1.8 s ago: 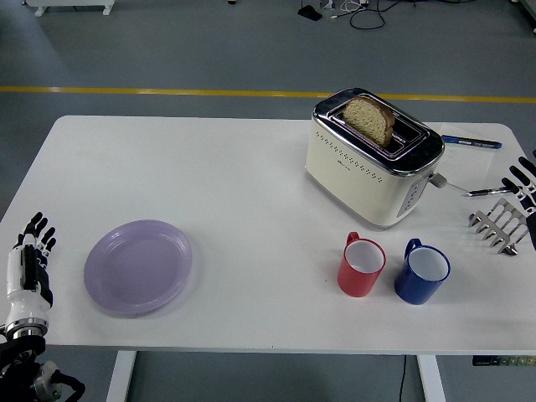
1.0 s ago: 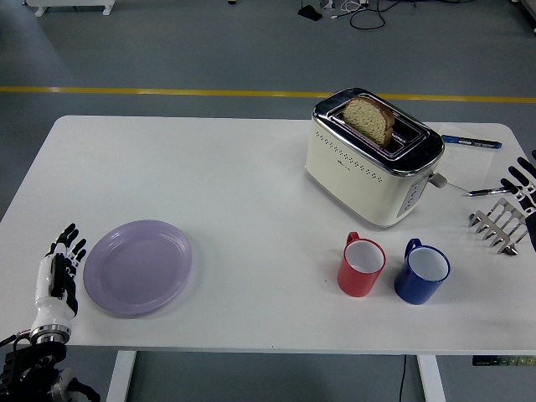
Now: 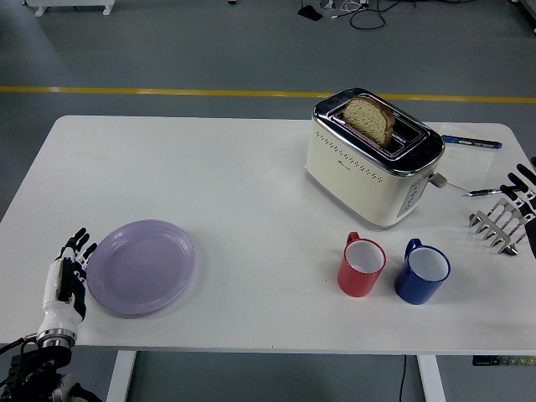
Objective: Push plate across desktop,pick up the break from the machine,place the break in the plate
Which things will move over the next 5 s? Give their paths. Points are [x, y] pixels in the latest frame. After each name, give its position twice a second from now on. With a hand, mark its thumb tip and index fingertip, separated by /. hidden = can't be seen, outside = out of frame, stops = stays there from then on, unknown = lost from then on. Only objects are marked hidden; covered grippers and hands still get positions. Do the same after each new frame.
purple plate: [141, 267] [160, 268] [177, 271] [190, 275] [217, 284] [234, 291] [250, 297] stops
left robot hand: [72, 241]/[85, 229] [90, 238]/[104, 225] [105, 240]/[121, 227] [117, 240]/[135, 229] [138, 240]/[160, 230] [157, 240]/[180, 231] [178, 237]/[201, 229] [168, 227]/[190, 219] [90, 220]/[113, 209] [43, 214]/[68, 202] [39, 212]/[65, 199]
right robot hand: [534, 176]/[532, 158] [534, 173]/[533, 156] [534, 173]/[532, 155] [534, 173]/[532, 155] [534, 172]/[530, 154] [534, 173]/[526, 157] [534, 174]/[525, 158] [534, 170]/[526, 154] [513, 114]/[508, 84] [424, 83]/[437, 51] [376, 100]/[388, 66]

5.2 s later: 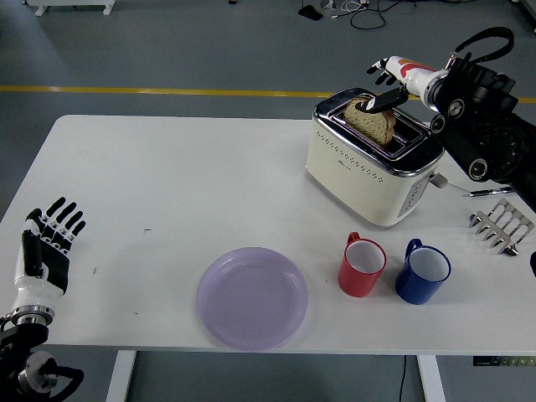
slice of bread: [367, 130] [367, 130] [367, 130] [367, 130] [366, 129] [362, 127] [352, 93] [319, 72] [264, 180] [251, 264] [260, 297]
left robot hand: [37, 211]/[64, 199] [45, 212]/[70, 200] [44, 209]/[70, 198] [46, 209]/[71, 198] [47, 209]/[72, 198] [47, 209]/[72, 198] [47, 210]/[72, 200] [46, 215]/[72, 204] [47, 217]/[73, 206] [41, 215]/[67, 203] [22, 208]/[48, 195]
right robot hand: [357, 106]/[368, 72] [367, 111]/[380, 81] [369, 111]/[381, 93] [368, 115]/[378, 100] [366, 114]/[374, 99] [359, 111]/[365, 96] [337, 73]/[341, 58] [315, 42]/[319, 28] [266, 144]/[269, 132] [250, 230]/[253, 218] [254, 264]/[255, 253]

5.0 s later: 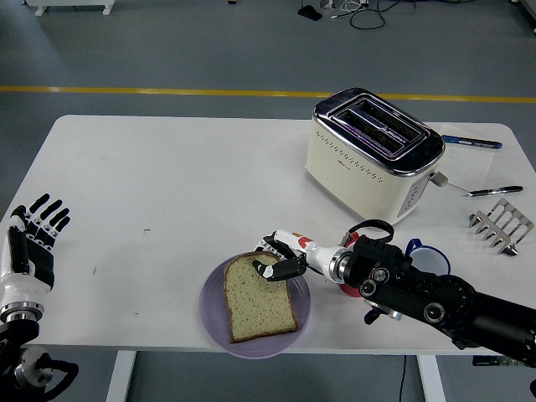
left robot hand: [22, 208]/[48, 195] [39, 209]/[65, 198] [44, 210]/[69, 199] [41, 211]/[66, 199] [30, 210]/[57, 197] [9, 192]/[33, 177] [0, 168]/[13, 152] [4, 169]/[29, 155] [20, 181]/[52, 170] stops
right robot hand: [254, 264]/[255, 253] [250, 266]/[252, 254] [241, 243]/[241, 209] [246, 163]/[244, 123] [342, 42]/[329, 8] [534, 80]/[514, 38] outside outside [534, 173]/[534, 158] [534, 176]/[534, 160] [534, 178]/[534, 162]

